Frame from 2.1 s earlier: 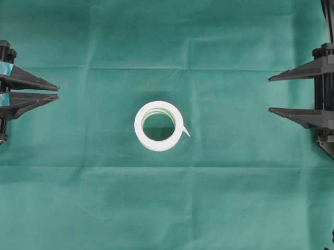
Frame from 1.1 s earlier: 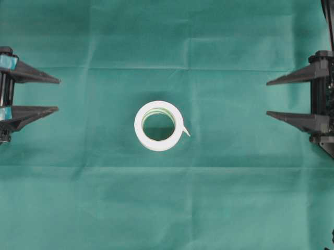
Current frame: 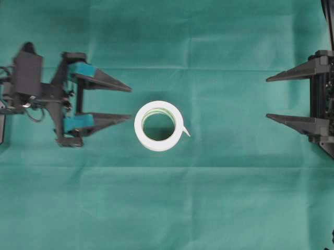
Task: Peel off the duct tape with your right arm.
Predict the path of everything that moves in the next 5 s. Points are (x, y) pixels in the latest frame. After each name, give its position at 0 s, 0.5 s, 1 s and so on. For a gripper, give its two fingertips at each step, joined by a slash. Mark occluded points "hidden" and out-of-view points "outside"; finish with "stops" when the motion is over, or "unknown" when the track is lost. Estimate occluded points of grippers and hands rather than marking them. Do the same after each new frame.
white duct tape roll: (159, 126) (159, 126) (159, 126) (159, 126) (159, 126) (159, 126) (159, 126) (159, 126) (155, 128) (159, 125) (168, 116)
robot's left gripper: (130, 89)/(129, 120) (159, 96)/(158, 126) (167, 110)/(164, 140) (164, 127)/(161, 155) (164, 131)/(161, 158) (163, 136)/(160, 160) (162, 139)/(160, 162) (165, 140)/(162, 162) (160, 148)/(159, 155) (164, 147)/(162, 155) (174, 140)/(172, 149)

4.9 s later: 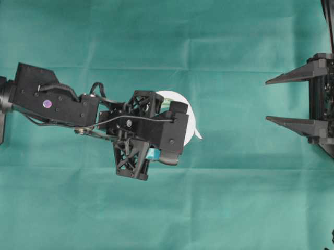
white duct tape roll: (168, 119) (170, 103) (174, 97) (174, 97) (174, 96) (174, 96) (175, 97) (176, 98) stops
robot's left gripper: (173, 143)/(171, 152) (177, 127)/(176, 135) (183, 121)/(181, 130) (183, 120)/(181, 129) (183, 120)/(181, 129) (183, 120)/(181, 129) (183, 121)/(181, 130) (183, 124)/(181, 133) (183, 124)/(181, 133) (183, 126)/(181, 135) (182, 130)/(180, 139)
robot's right gripper: (270, 121)/(267, 87) (269, 121)/(267, 87) (250, 123)/(247, 90) (220, 125)/(218, 93) (207, 125)/(205, 93) (205, 110)/(205, 101) (206, 107)/(206, 105) (211, 105)/(211, 105) (212, 104)/(212, 104) (214, 104)/(214, 104) (214, 101)/(214, 101)

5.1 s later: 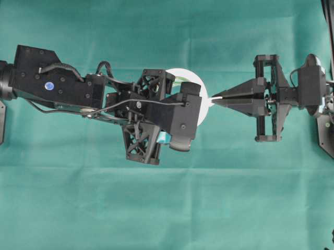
white duct tape roll: (177, 99) (174, 103) (168, 127) (165, 137) (162, 149) (159, 162) (158, 174) (155, 171) (152, 164) (149, 159) (151, 126)
robot's left gripper: (181, 130)/(179, 139) (178, 133)/(175, 142) (168, 155)/(164, 163) (160, 167)/(155, 175) (148, 183)/(142, 190) (146, 184)/(140, 190) (140, 198)/(134, 204) (139, 191)/(133, 197) (139, 189)/(133, 195) (138, 180)/(133, 186) (142, 168)/(137, 174)
robot's right gripper: (214, 101)/(214, 100) (215, 96)/(215, 95) (215, 90)/(215, 89) (215, 89)/(215, 88) (215, 87)/(215, 87) (215, 87)/(215, 87) (216, 85)/(216, 85) (216, 86)/(216, 86) (216, 87)/(216, 87) (216, 96)/(217, 84) (219, 100)/(219, 87)

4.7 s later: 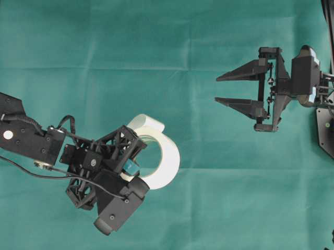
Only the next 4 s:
white duct tape roll: (148, 157) (153, 102) (158, 74) (161, 62) (161, 79) (162, 97) (162, 114) (158, 118) (155, 121)
robot's left gripper: (139, 177)/(134, 183) (149, 139)/(144, 146) (159, 83)/(156, 91) (163, 83)/(160, 90) (165, 102)/(162, 109) (161, 114)/(158, 121) (159, 133)/(155, 139) (157, 138)/(153, 144) (153, 140)/(151, 147)
robot's right gripper: (216, 98)/(217, 85) (222, 101)/(223, 88) (229, 104)/(229, 91) (229, 104)/(229, 92) (229, 104)/(229, 92) (230, 105)/(230, 92) stops

